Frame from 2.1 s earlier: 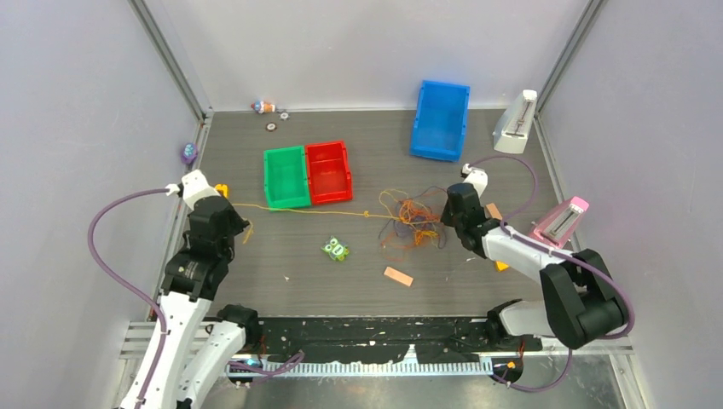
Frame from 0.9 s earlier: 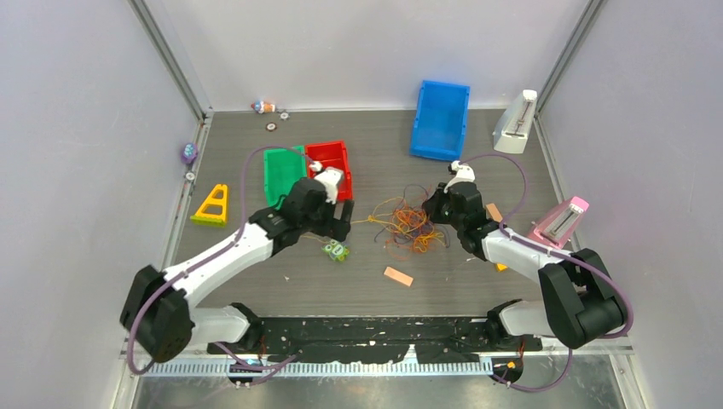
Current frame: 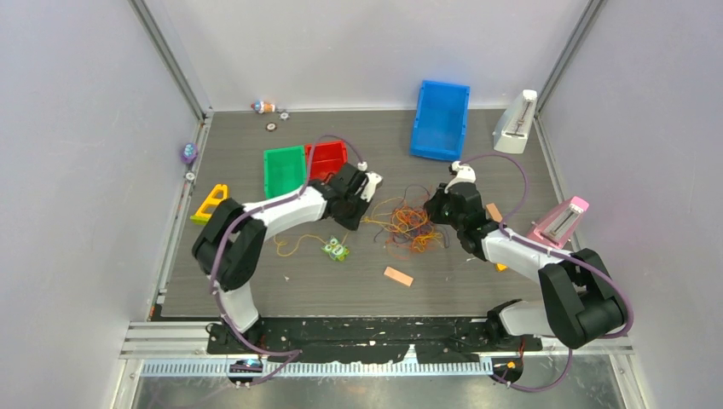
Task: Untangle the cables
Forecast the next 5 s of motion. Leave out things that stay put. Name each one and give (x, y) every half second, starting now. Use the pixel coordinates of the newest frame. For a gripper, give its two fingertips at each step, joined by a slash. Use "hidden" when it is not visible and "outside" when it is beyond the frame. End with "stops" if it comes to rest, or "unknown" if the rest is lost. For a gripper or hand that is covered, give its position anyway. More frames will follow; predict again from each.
long yellow cable: (359, 228) (337, 214) (331, 217) (328, 219) (328, 221) (326, 223) (322, 224) (319, 226) (317, 226) (328, 225) (354, 221)
orange cable: (416, 227) (394, 214) (374, 222) (371, 226) (374, 228) (375, 230) (370, 232) (365, 233) (365, 235) (381, 231) (416, 221)
purple cable: (416, 219) (394, 216) (379, 220) (375, 225) (376, 229) (378, 234) (381, 237) (383, 240) (381, 239) (388, 232) (405, 222)
short yellow cable: (416, 227) (382, 205) (374, 222) (371, 228) (371, 230) (369, 233) (365, 237) (361, 242) (362, 243) (376, 236) (407, 220)
robot's left gripper: (356, 226)/(357, 226) (302, 204)/(303, 203) (285, 199)/(286, 198) (308, 198)/(309, 198) (302, 194)/(303, 194) (276, 196)/(277, 196) (272, 197)/(273, 197) (285, 199)/(286, 199) (280, 198)/(281, 198) (269, 201)/(270, 201) (259, 199)/(260, 198)
robot's right gripper: (427, 205)/(428, 205) (450, 205)/(451, 205) (447, 202)/(472, 211) (375, 213)/(400, 203) (350, 217)/(373, 212) (429, 204)/(430, 204) (458, 198)/(479, 207) (378, 221)/(403, 209) (338, 233)/(357, 218) (380, 226)/(381, 225) (451, 217)/(459, 220)

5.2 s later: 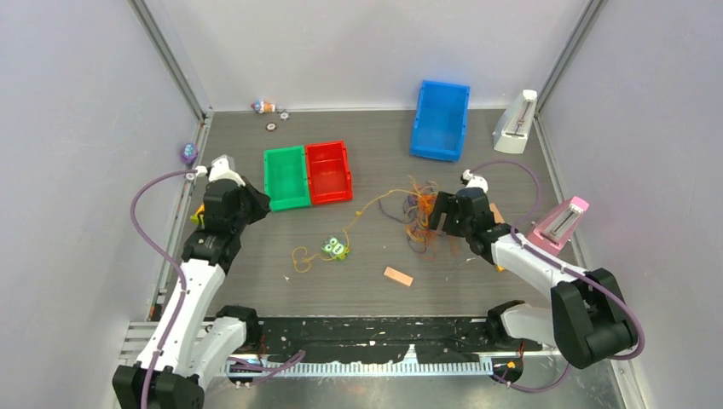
long yellow cable: (364, 220) (357, 227) (351, 232) (351, 235) (351, 235) (351, 233) (353, 234) (353, 233) (344, 232) (323, 237) (312, 244)
orange cable: (429, 217) (419, 218) (419, 221) (413, 230) (406, 232) (403, 231) (403, 233) (401, 231) (405, 227) (426, 229) (437, 228)
purple cable: (411, 218) (412, 223) (415, 226) (410, 233) (408, 234) (404, 233) (402, 234) (397, 229) (396, 222) (413, 222) (423, 221)
short yellow cable: (418, 215) (403, 216) (402, 222) (398, 228) (394, 228) (393, 228) (393, 228) (392, 223) (396, 216) (414, 217) (424, 216)
robot's left gripper: (267, 197)/(268, 197) (323, 197)/(347, 204) (344, 195)/(366, 207) (334, 200)/(357, 212) (340, 203)/(359, 219) (332, 190)/(352, 206) (358, 198)/(371, 215) (367, 204)/(368, 205) (323, 188)/(324, 188) (284, 192)/(285, 192) (297, 233)/(298, 233)
robot's right gripper: (430, 218)/(456, 223) (424, 207)/(453, 209) (398, 194)/(426, 193) (403, 207)/(404, 207) (390, 199)/(391, 199) (391, 206)/(392, 206) (390, 208)/(391, 208) (398, 205)/(401, 204) (428, 215)/(429, 215) (455, 213)/(462, 215) (395, 223)/(424, 213)

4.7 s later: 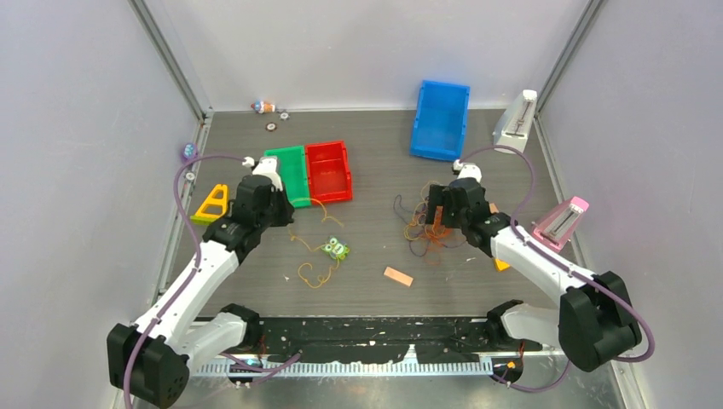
long yellow cable: (313, 240) (310, 248) (308, 256) (311, 243) (316, 224) (321, 200) (323, 177) (322, 179) (325, 179) (330, 183) (332, 184)
robot's left gripper: (291, 208)/(292, 208) (301, 243)/(302, 243) (301, 242)/(302, 242) (300, 240)/(301, 240) (302, 230)/(303, 229) (312, 173)/(313, 173) (317, 157)/(318, 156) (300, 157)/(301, 157) (299, 158)/(300, 158) (316, 168)/(319, 167) (304, 155)/(322, 149)
robot's right gripper: (427, 212)/(458, 214) (367, 238)/(390, 221) (336, 293)/(352, 264) (324, 275)/(333, 257) (324, 237)/(325, 236) (319, 179)/(319, 178) (320, 157)/(321, 156) (307, 160)/(308, 160) (316, 160)/(317, 160) (328, 172)/(331, 171) (322, 167)/(340, 163)

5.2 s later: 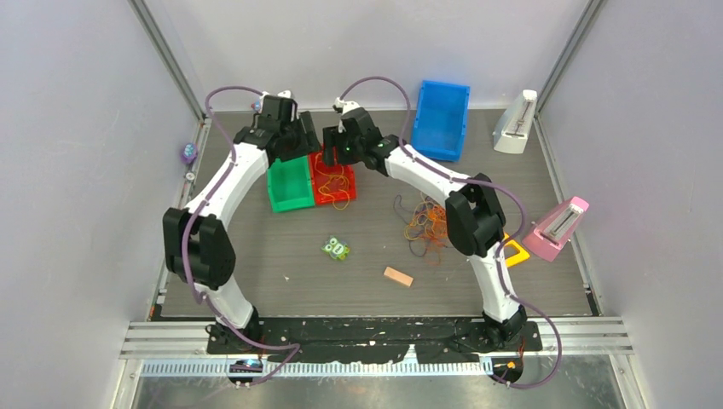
long yellow cable: (332, 184) (335, 188) (336, 190) (336, 190) (336, 190) (335, 188) (334, 184) (333, 175) stops
robot's left gripper: (301, 154)/(321, 148) (307, 194)/(327, 189) (316, 204)/(332, 191) (321, 192)/(331, 182) (313, 194)/(328, 179) (320, 198)/(328, 190) (326, 178)/(327, 177) (326, 157)/(327, 157) (332, 152)/(333, 151) (335, 188)/(336, 188) (315, 177)/(335, 173)
robot's right gripper: (322, 160)/(340, 157) (341, 193)/(358, 187) (365, 190)/(382, 183) (390, 185)/(409, 179) (391, 184)/(409, 179) (393, 183)/(411, 178) (395, 182)/(412, 178) (398, 194)/(413, 191) stops

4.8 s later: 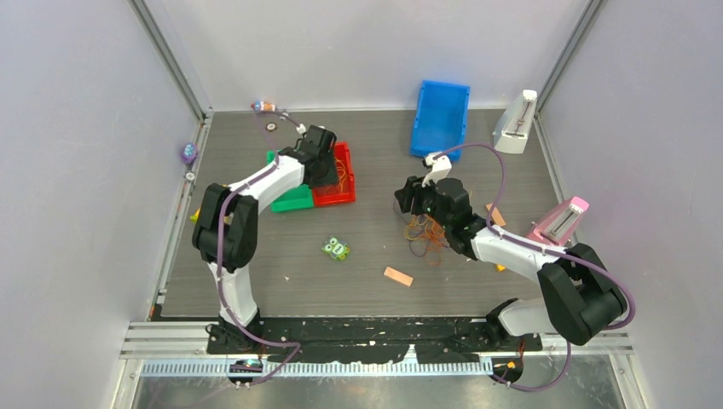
orange cable: (436, 232) (436, 232) (437, 228) (421, 232) (404, 236) (398, 237) (394, 236) (395, 237) (399, 233) stops
purple cable: (424, 227) (424, 226) (424, 225) (414, 225) (405, 226) (402, 224) (395, 222) (392, 225) stops
short yellow cable: (421, 227) (421, 227) (422, 220) (409, 222) (395, 223) (391, 224) (389, 224) (389, 222) (393, 220) (397, 217) (390, 221)
robot's left gripper: (323, 184)/(335, 182) (302, 176)/(335, 171) (318, 219)/(347, 225) (334, 211)/(359, 221) (364, 212)/(384, 223) (355, 212)/(377, 225) (347, 226)/(369, 239) (353, 229)/(373, 241) (372, 232)/(375, 234) (362, 221)/(363, 221) (330, 218)/(331, 218)
robot's right gripper: (397, 192)/(412, 189) (406, 191)/(436, 189) (424, 207)/(454, 210) (382, 230)/(407, 229) (398, 218)/(423, 214) (394, 227)/(414, 221) (384, 243)/(400, 235) (390, 240)/(402, 234) (395, 239)/(402, 237) (421, 220)/(422, 220) (456, 219)/(457, 219)

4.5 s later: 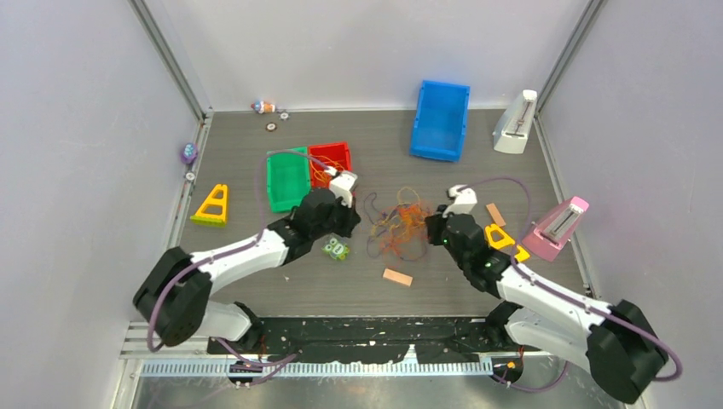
orange cable: (404, 228) (399, 228) (393, 230) (386, 237) (387, 237) (387, 237) (386, 236) (385, 235) stops
purple cable: (387, 225) (391, 228) (398, 231) (415, 235) (416, 230) (418, 228) (417, 227) (416, 222) (414, 207) (413, 200) (407, 208)
short yellow cable: (398, 217) (390, 222) (386, 227) (400, 231) (400, 230) (402, 230) (402, 230) (401, 228) (397, 220) stops
robot's left gripper: (358, 217)/(359, 218) (333, 219)/(334, 219) (347, 220)/(359, 227) (350, 220)/(370, 231) (357, 224)/(378, 236) (356, 228)/(372, 237) (357, 231)/(364, 235) (359, 230)/(360, 231) (359, 231)/(360, 232) (344, 222)/(363, 232) (330, 202)/(359, 217)
robot's right gripper: (428, 218)/(429, 218) (451, 220)/(452, 220) (383, 211)/(400, 203) (413, 215)/(433, 213) (430, 223)/(453, 224) (433, 203)/(460, 206) (428, 199)/(441, 199) (439, 182)/(440, 182) (447, 126)/(448, 126) (438, 128)/(439, 128) (417, 152)/(418, 152)

